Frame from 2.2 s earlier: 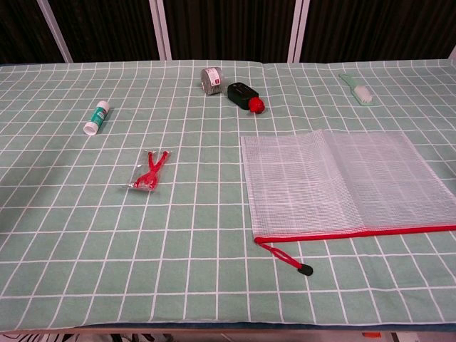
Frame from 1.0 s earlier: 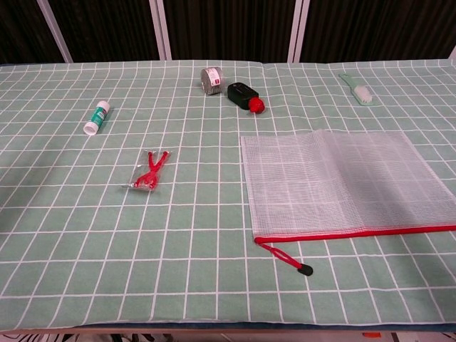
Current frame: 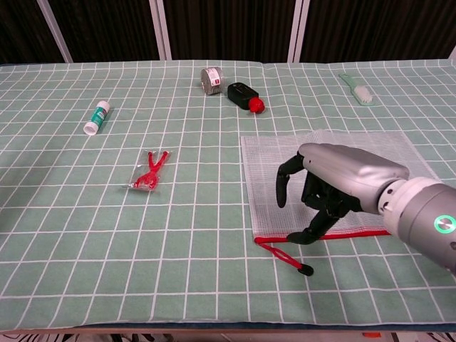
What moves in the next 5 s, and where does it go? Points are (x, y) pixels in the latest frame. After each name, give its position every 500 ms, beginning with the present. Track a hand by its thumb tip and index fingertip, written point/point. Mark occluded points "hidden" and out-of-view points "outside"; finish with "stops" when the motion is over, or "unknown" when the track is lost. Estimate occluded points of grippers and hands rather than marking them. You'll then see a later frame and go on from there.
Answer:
white mesh pouch with red zipper: (346, 182) (346, 182) (346, 182) (346, 182) (346, 182) (346, 182) (347, 182) (348, 182) (353, 176) (356, 164) (348, 158)
right robot hand: (289, 238)/(281, 205) (291, 254)/(287, 227) (290, 265)/(288, 240) (290, 267)/(290, 246) (293, 267)/(294, 251) (295, 263)/(295, 253) (299, 259)/(298, 252) (298, 242)/(297, 236) (292, 180)/(290, 174) (282, 99)/(279, 92) (274, 63)/(271, 55)

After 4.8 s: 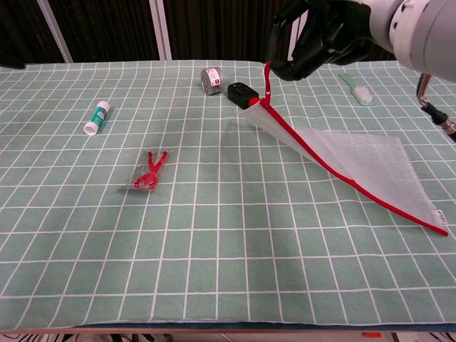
white mesh pouch with red zipper: (349, 158) (346, 157) (346, 157) (344, 157) (344, 157) (344, 156) (341, 148) (330, 126) (318, 100) (301, 70) (288, 55)
left robot hand: (23, 66)/(46, 21) (149, 77)/(178, 38) (219, 97)/(242, 70) (250, 97)/(266, 79) (264, 99)/(275, 86) (269, 97)/(277, 87) (272, 79)/(278, 70) (281, 47)/(287, 36) (288, 16)/(294, 9) outside outside
right robot hand: (273, 67)/(270, 60) (275, 56)/(271, 49) (281, 48)/(278, 41) (286, 47)/(283, 40) (292, 44)/(289, 38) (294, 45)/(292, 38) (304, 51)/(301, 44) (319, 63)/(318, 56) (327, 70)/(328, 62) (342, 72)/(343, 64) (378, 64)/(379, 55)

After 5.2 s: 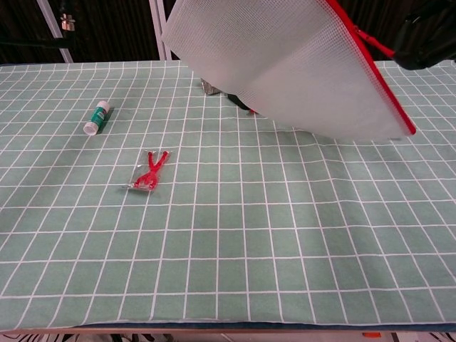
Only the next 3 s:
white mesh pouch with red zipper: (285, 53) (279, 41) (279, 39) (276, 54) (259, 85) (254, 178) (254, 199)
left robot hand: outside outside outside outside (126, 1)/(142, 0) (58, 25)/(77, 0) outside
right robot hand: (396, 58)/(398, 49) (455, 37)/(455, 28) outside outside outside outside outside

